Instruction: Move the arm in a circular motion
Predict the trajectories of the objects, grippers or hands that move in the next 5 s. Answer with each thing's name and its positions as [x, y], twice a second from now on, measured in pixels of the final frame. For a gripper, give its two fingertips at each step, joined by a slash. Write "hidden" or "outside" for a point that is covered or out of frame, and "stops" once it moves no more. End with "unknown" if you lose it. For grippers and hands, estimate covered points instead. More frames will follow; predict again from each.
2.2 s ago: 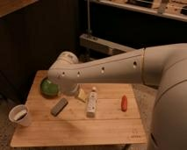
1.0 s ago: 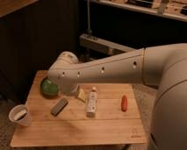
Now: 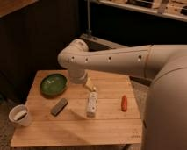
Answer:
robot's right gripper: [89, 91]/[68, 87] [98, 84]/[77, 79] [102, 76]/[82, 72] [109, 77]/[89, 71] [119, 80]/[98, 73] [131, 86]/[110, 77] [139, 98]/[116, 87] [135, 109]/[111, 97] [132, 122]/[105, 110] [119, 125]/[91, 116] [107, 125]/[78, 120]

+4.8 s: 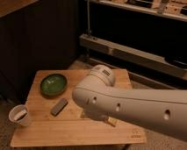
robot's right gripper: [111, 124]/[83, 117] [102, 120]/[74, 117] [89, 116]/[62, 115] [85, 104]/[60, 103] [86, 92]/[63, 92] [85, 87]/[63, 86] [90, 82]/[69, 80] [99, 83]/[77, 80] [107, 84]/[84, 80] [113, 84]/[90, 79] [124, 87]/[100, 80]

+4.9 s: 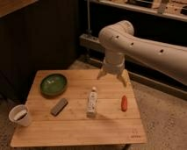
robot's right gripper: [122, 86]/[99, 80] [131, 92]/[107, 84] [134, 106]/[107, 96] [127, 116]/[99, 107] [112, 121]/[83, 114] [98, 113]/[70, 111] [94, 104]/[68, 102] [91, 99]/[65, 98] [84, 91]/[59, 91] [88, 84]/[65, 83] [97, 81]/[75, 79]

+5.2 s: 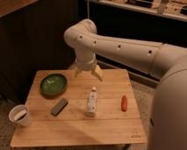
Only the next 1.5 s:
robot's right gripper: [100, 81]/[77, 78] [111, 83]/[88, 79] [119, 85]/[96, 79] [132, 88]/[108, 79]

